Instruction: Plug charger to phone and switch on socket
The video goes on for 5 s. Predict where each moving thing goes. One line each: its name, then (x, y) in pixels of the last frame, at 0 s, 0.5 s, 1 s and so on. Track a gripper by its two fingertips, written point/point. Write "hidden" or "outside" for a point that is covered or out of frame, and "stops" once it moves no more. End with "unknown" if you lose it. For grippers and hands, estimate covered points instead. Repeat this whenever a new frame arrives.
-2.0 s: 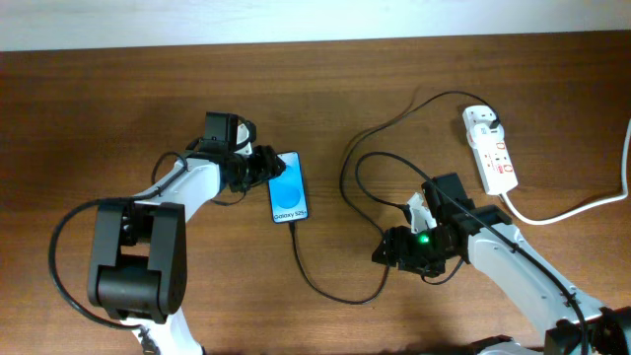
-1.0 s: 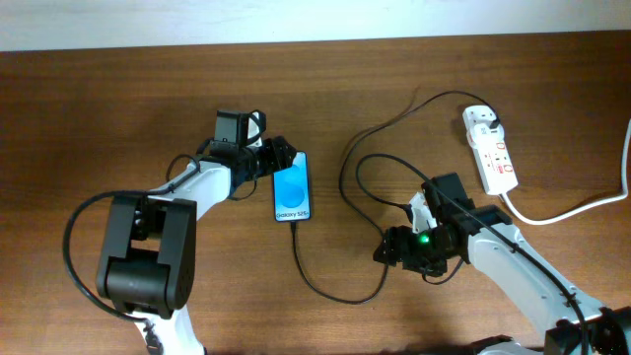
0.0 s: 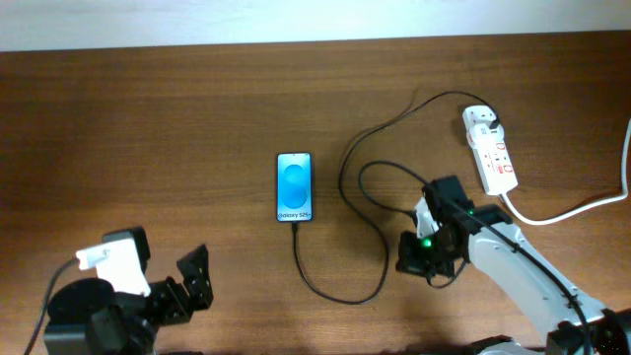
robot's left gripper: (148, 256)/(204, 244) (154, 299)/(210, 284) (154, 304)/(210, 289) stops
robot's right gripper: (398, 268)/(399, 268) (504, 205)/(504, 205) (505, 139)/(505, 139) (510, 143)/(510, 143) (506, 144)/(506, 144) (500, 143)/(501, 143) (500, 143)/(500, 143) (498, 144)/(498, 145) (496, 145)/(496, 145) (516, 159)/(516, 159) (554, 280)/(578, 298)

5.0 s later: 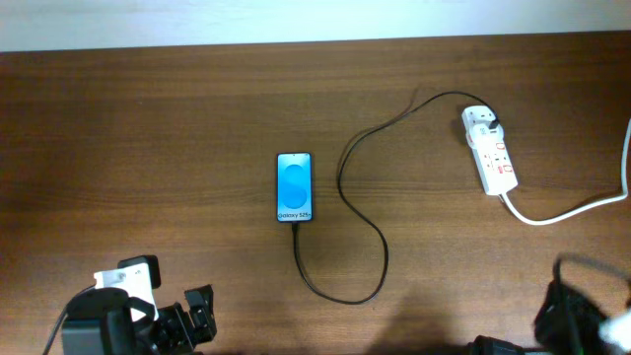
robot's left gripper: (154, 304)/(210, 289) (154, 304)/(210, 289) (155, 304)/(211, 289) (155, 304)/(211, 289) (155, 304)/(211, 289) (155, 304)/(211, 289) (155, 304)/(211, 289) (155, 304)/(211, 289) (152, 315)/(209, 301) (174, 244)/(226, 246) (195, 218)/(245, 229)
robot's right gripper: (554, 280)/(578, 298) (546, 319)/outside (491, 209)/(538, 214) (466, 203)/(507, 210) (459, 208)/(503, 217) (459, 209)/(504, 216) (457, 212)/(510, 213) stops

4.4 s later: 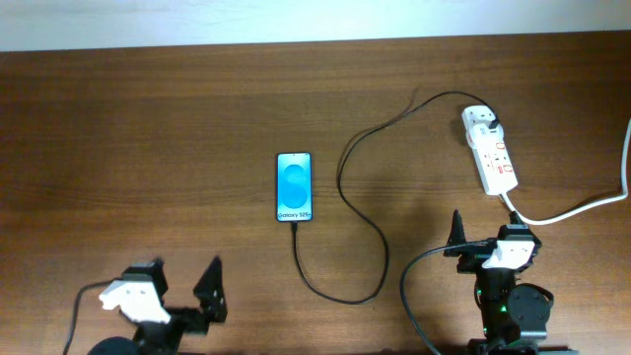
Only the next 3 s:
robot's left gripper: (162, 259)/(217, 258) (198, 218)/(247, 229) (192, 219)/(244, 231) stops

